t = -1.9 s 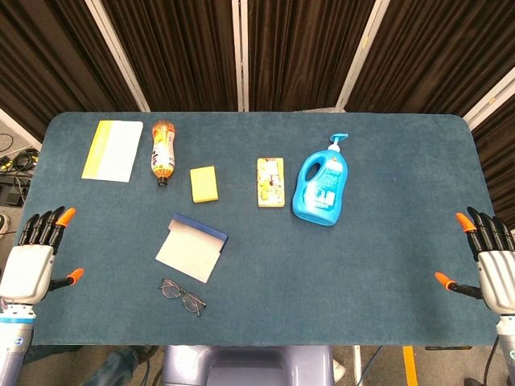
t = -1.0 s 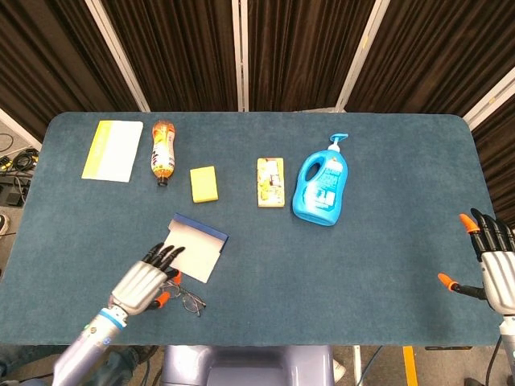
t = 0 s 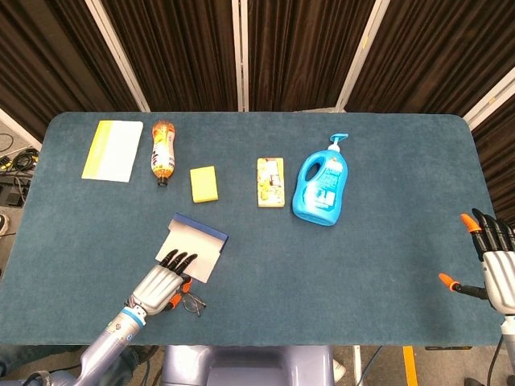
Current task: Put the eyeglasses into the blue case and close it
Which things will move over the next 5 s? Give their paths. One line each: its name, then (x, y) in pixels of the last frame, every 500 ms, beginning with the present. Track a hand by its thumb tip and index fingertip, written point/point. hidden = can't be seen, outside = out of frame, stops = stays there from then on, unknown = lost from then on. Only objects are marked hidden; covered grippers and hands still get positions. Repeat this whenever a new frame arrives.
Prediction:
eyeglasses: (182, 297) (183, 296) (180, 273) (189, 252) (196, 245) (198, 246) (198, 245) (202, 243) stops
left robot hand: (180, 294)/(185, 291) (183, 294)/(185, 292) (179, 272)/(182, 269) (187, 251)/(189, 248) (193, 244)/(203, 222) (193, 249)/(211, 206) (196, 253)/(217, 206) (204, 251)/(224, 204) (206, 246)/(226, 198) (211, 252)/(235, 205) (220, 254)/(243, 208)

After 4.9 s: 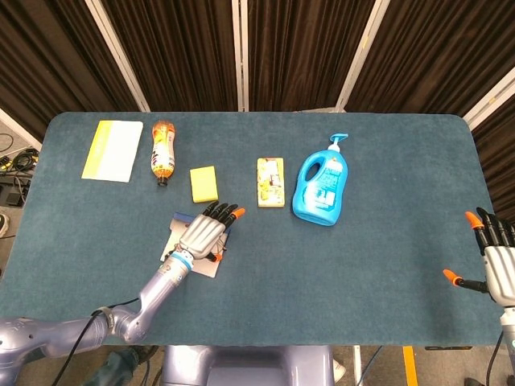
eyeglasses: (204, 240) (204, 236) (204, 236) (203, 235) (200, 232) (200, 232) (200, 232) (200, 232) (200, 232) (200, 232) (201, 229)
left robot hand: (221, 256)/(244, 210) (217, 247)/(238, 199) (217, 248)/(237, 201) (216, 248)/(236, 201) (214, 243)/(232, 195) (209, 243)/(229, 194) (170, 269)/(182, 237) (176, 274)/(189, 243) (183, 272)/(196, 242) (186, 270)/(199, 241) (187, 263)/(200, 241)

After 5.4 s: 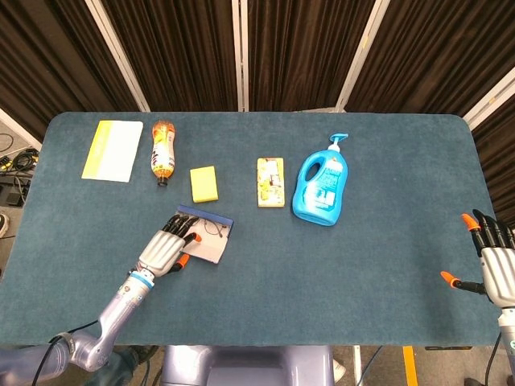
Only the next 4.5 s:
eyeglasses: (203, 224) (203, 224) (198, 239) (184, 255) hidden hidden hidden hidden hidden hidden
blue glasses case: (200, 234) (200, 232) (197, 241) (184, 254) (184, 258) stops
left robot hand: (188, 255)/(200, 240) (191, 250)/(201, 236) (184, 255)/(190, 251) (170, 260)/(174, 260) (176, 258)/(182, 254) (184, 257)/(200, 225) (177, 268)/(201, 221) (176, 272)/(196, 235) (178, 273)/(191, 251) (176, 269)/(204, 224)

